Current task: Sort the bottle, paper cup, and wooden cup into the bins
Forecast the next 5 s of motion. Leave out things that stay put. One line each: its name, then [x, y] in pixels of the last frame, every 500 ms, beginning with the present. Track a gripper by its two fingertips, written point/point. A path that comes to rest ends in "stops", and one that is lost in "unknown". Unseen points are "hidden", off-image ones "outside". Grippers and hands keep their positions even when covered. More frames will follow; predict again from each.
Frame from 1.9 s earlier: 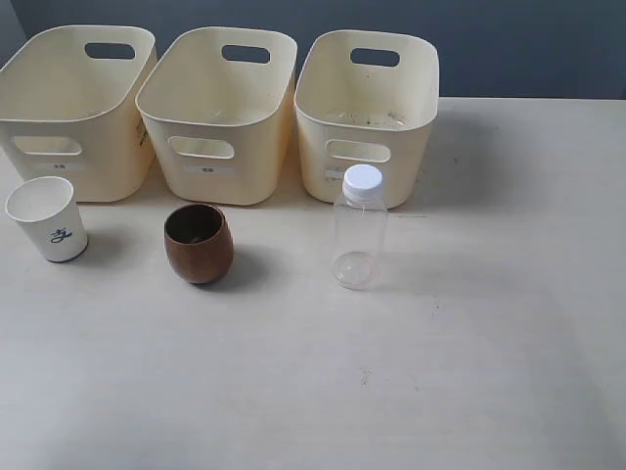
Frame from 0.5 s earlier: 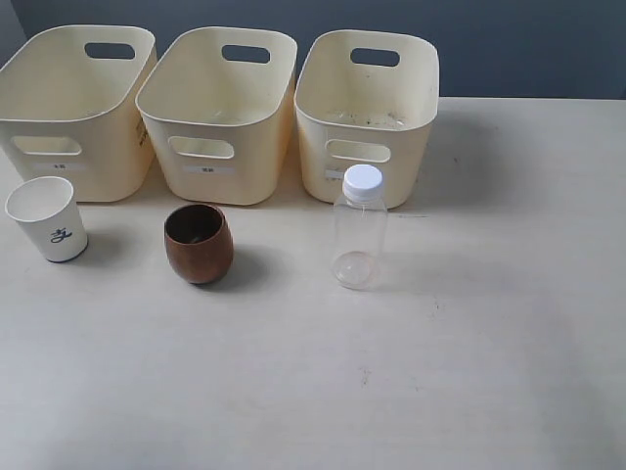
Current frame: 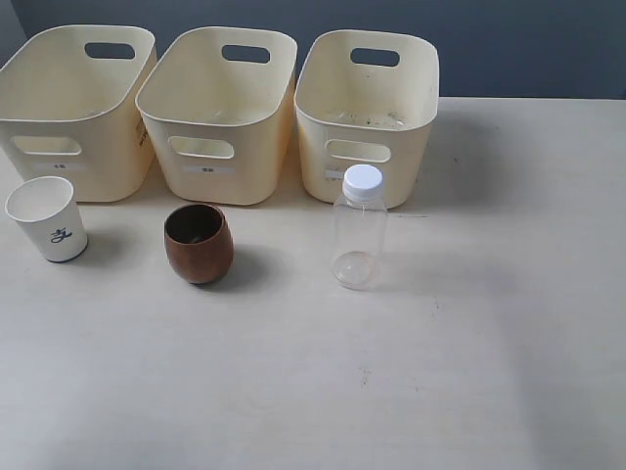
clear plastic bottle with white cap: [359, 227] [359, 227] [359, 227] [359, 227] [359, 227] [363, 144] [359, 31] [370, 58] [373, 110] [373, 122] [373, 124]
robot's right gripper: outside [383, 167]/[449, 130] [330, 193]/[390, 153] [320, 190]/[377, 153] [333, 181]/[364, 161] [336, 109]/[372, 89] outside outside [351, 64]/[383, 55] [346, 85]/[387, 71] outside

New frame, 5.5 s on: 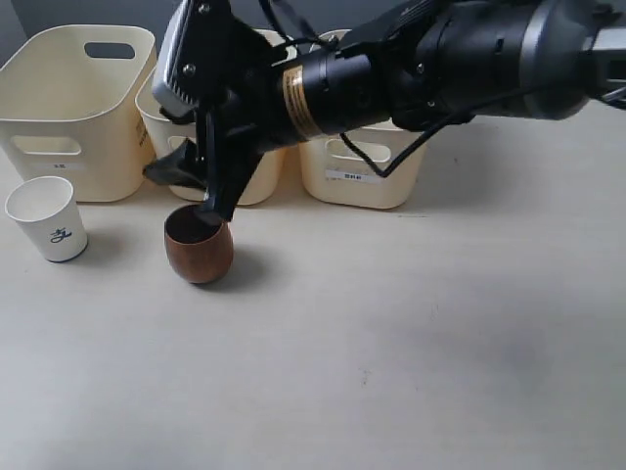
brown wooden cup: [199, 244] [199, 244] [199, 244] [210, 240] [128, 110] [69, 30] [78, 54] [62, 121] [93, 118] hidden [104, 128]
robot's right gripper: [148, 175]/[164, 116] [171, 262]/[184, 213] [181, 268]/[194, 221] [192, 259]/[195, 250] [121, 128]/[124, 122] [53, 19]/[56, 14] [76, 82]/[80, 77] [82, 94]/[91, 79] [1, 2]/outside [22, 123]/[24, 104] [23, 215]/[23, 158]

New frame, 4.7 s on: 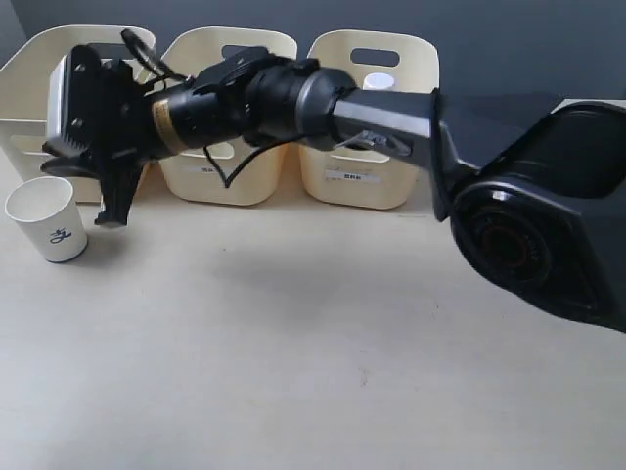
robot's right gripper: [44, 172]/[45, 153] [30, 236]/[28, 181] [43, 234]/[43, 182] [55, 228]/[57, 177] [63, 248]/[56, 198] [80, 243]/[68, 195] [83, 224]/[71, 180] [46, 196]/[41, 147] outside outside outside

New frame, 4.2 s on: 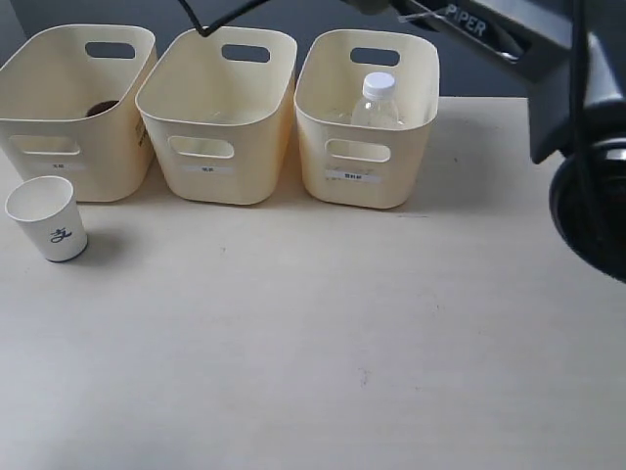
white paper cup: [49, 219] [49, 219] [49, 219] [49, 219] [49, 219] [49, 219] [49, 219] [49, 219] [49, 217] [48, 205] [34, 152]
robot's right gripper: outside outside outside [44, 242]/[44, 191] [49, 242]/[37, 192] [88, 239]/[70, 199] [67, 205]/[46, 170] [67, 220]/[47, 189] [58, 233]/[39, 202] [51, 226]/[42, 208] [28, 186]/[27, 185]

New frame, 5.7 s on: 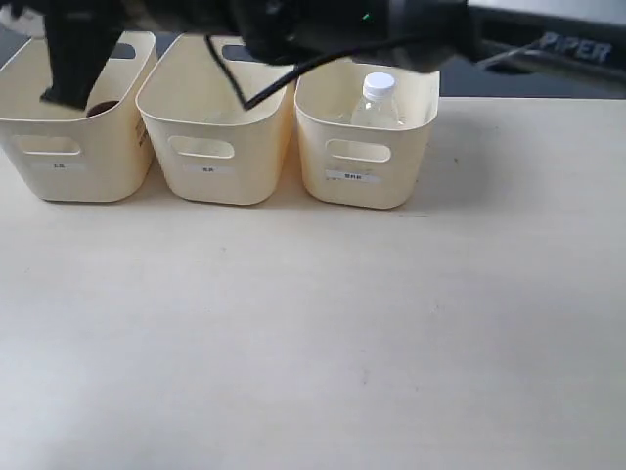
white paper cup: [31, 6] [193, 38] [216, 89] [221, 100] [222, 108] [217, 113] [212, 117] stops
robot's right gripper: outside [183, 28]/[184, 27] [205, 82]/[205, 81] [213, 90]/[214, 89] [208, 103]/[224, 89] [205, 106]/[227, 86] [223, 43]/[223, 43] outside outside outside outside

